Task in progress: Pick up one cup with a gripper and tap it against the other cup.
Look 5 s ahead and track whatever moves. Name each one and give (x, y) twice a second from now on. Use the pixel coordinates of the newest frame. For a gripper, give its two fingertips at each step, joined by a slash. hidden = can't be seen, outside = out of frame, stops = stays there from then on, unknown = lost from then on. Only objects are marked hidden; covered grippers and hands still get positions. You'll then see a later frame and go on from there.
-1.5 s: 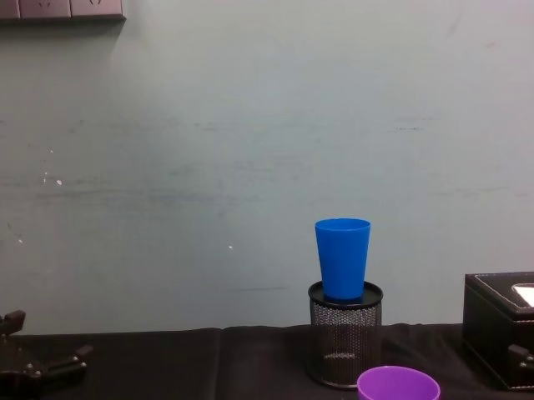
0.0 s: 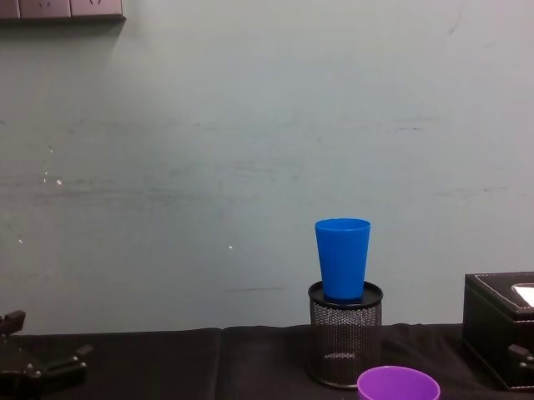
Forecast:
robot's right gripper: (515, 355)/outside (515, 355)/outside (515, 355)/outside (515, 355)/outside (517, 339)/outside outside outside outside outside/(427, 391) outside/(413, 379) outside/(413, 377)

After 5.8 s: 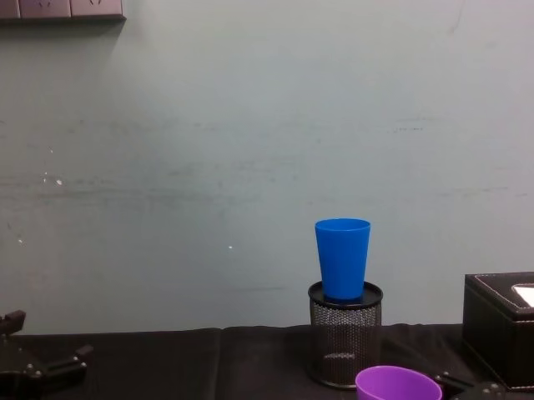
purple plastic cup: (397, 398) (394, 345) (391, 314) (389, 298) (388, 282) (387, 275) stops
robot's right gripper: outside/(405, 382) (362, 352)/(400, 321) (358, 261)/(395, 242) (354, 252)/(392, 232) stops

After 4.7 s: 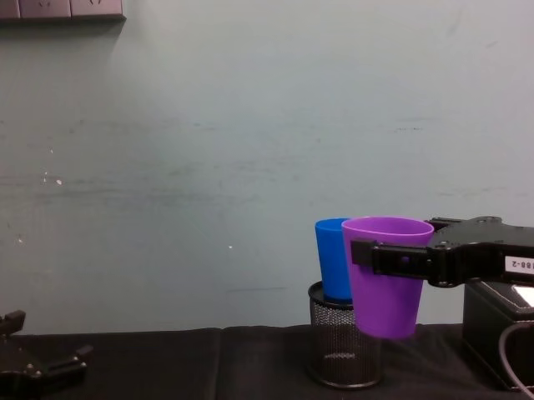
purple plastic cup: (387, 275) (387, 275) (387, 275) (387, 275) (387, 275) (386, 277) (382, 290) (373, 298) (348, 287) (337, 281) (338, 274)
robot's right gripper: (355, 251)/(393, 231) (355, 251)/(393, 231) (355, 251)/(393, 231) (355, 251)/(393, 231) (355, 251)/(393, 231) (355, 251)/(393, 231) (354, 252)/(392, 232) (343, 277)/(380, 260) (316, 271)/(353, 254) (310, 260)/(348, 246) (312, 257)/(349, 245)

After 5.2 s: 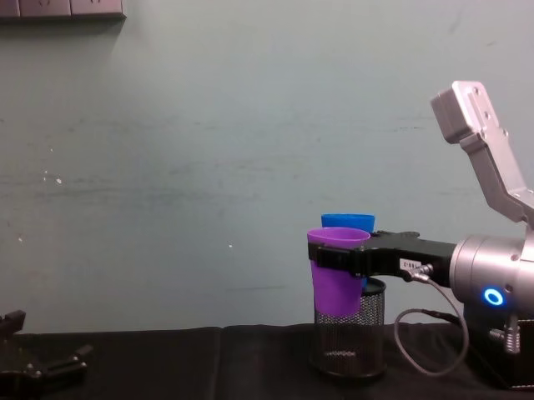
blue plastic cup: (347, 252) (360, 251) stops

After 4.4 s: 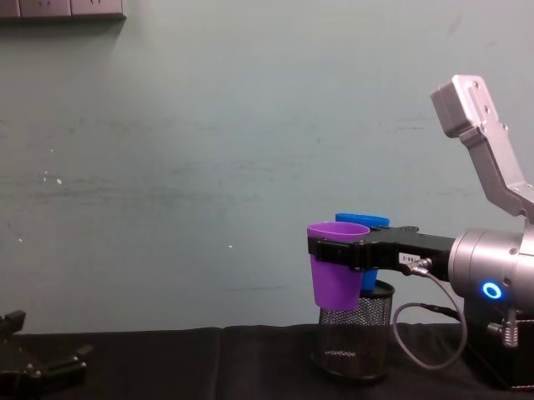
purple plastic cup: (338, 265) (338, 265) (338, 265) (338, 269) (337, 277) (348, 292) (368, 316) (388, 346) (397, 377) (395, 392) (395, 397)
blue plastic cup: (360, 252) (360, 252) (360, 252) (355, 254) (348, 257) stops
robot's right gripper: (312, 245)/(349, 233) (312, 245)/(349, 233) (312, 245)/(349, 233) (309, 248)/(346, 237) (309, 255)/(346, 242) (321, 267)/(358, 253) (341, 290)/(378, 274) (360, 321)/(397, 299) (369, 374)/(406, 345) (364, 398)/(401, 368) outside/(402, 375)

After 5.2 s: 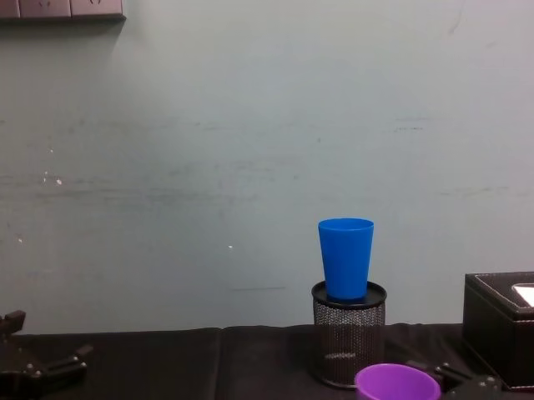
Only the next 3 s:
robot's right gripper: outside/(405, 372) (358, 393)/(410, 353) (380, 321)/(436, 294) (441, 332)/(507, 315) (440, 343)/(506, 325) stops

